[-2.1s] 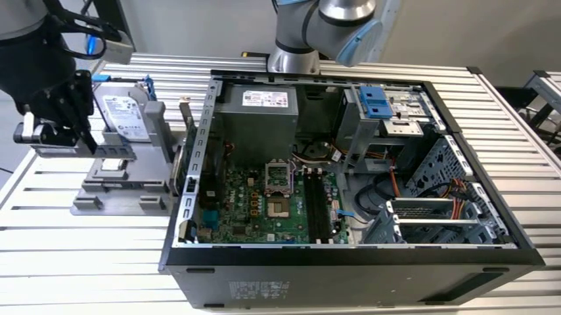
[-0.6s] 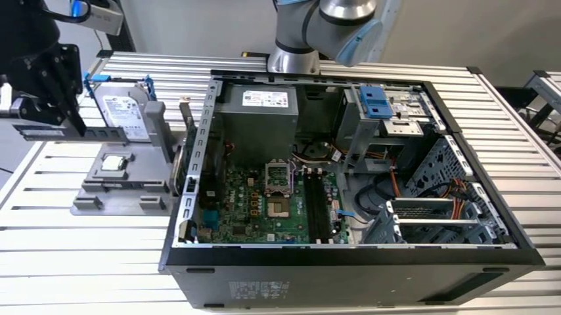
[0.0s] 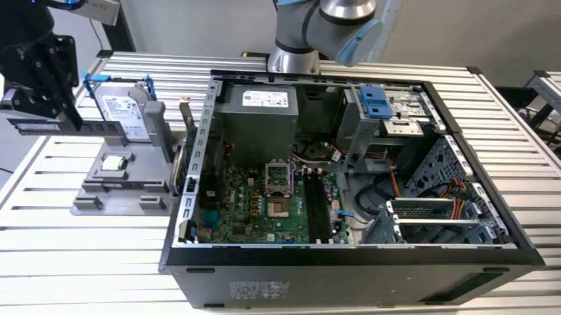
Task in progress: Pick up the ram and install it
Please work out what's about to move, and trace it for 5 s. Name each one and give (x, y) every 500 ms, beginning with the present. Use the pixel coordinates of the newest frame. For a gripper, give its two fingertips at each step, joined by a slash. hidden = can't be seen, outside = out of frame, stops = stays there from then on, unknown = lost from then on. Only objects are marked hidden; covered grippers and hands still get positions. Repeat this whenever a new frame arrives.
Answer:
RAM stick: (66, 128) (65, 126) (65, 125) (65, 125) (78, 125) (91, 125) (104, 125) (118, 126) (132, 126) (146, 126) (160, 127)
gripper: (73, 125)/(73, 125) (71, 123)/(71, 123) (71, 122)/(71, 122) (72, 122)/(72, 122) (83, 122)/(83, 122) (97, 123)/(97, 123) (111, 123)/(111, 123) (125, 123)/(125, 123) (138, 124)/(138, 124) (152, 124)/(152, 124) (166, 124)/(166, 124)

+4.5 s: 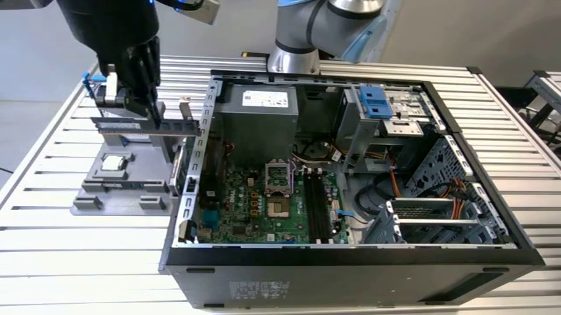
RAM stick: (146, 126) (160, 127) (175, 127) (190, 127) (205, 127) (221, 128) (238, 128) (253, 128) (268, 128) (284, 129) (302, 129)
gripper: (152, 124)/(152, 124) (166, 124)/(166, 124) (181, 124)/(181, 124) (197, 125)/(197, 125) (211, 125)/(211, 125) (226, 125)/(226, 125) (242, 125)/(242, 125) (258, 126)/(258, 126) (274, 126)/(274, 126) (290, 126)/(290, 126) (306, 127)/(306, 127)

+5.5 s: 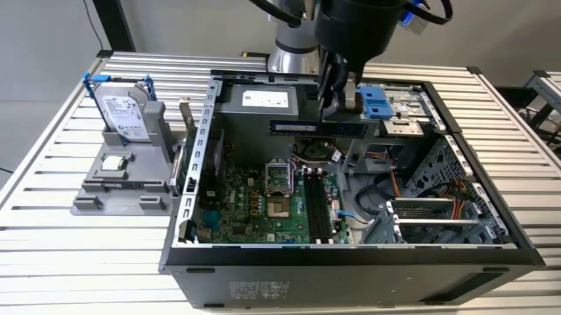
RAM stick: (318, 129) (334, 129) (345, 129) (347, 129) (350, 129) stops
gripper: (322, 127)/(322, 127) (339, 127)/(339, 127) (352, 127)/(352, 127) (357, 127)/(357, 127) stops

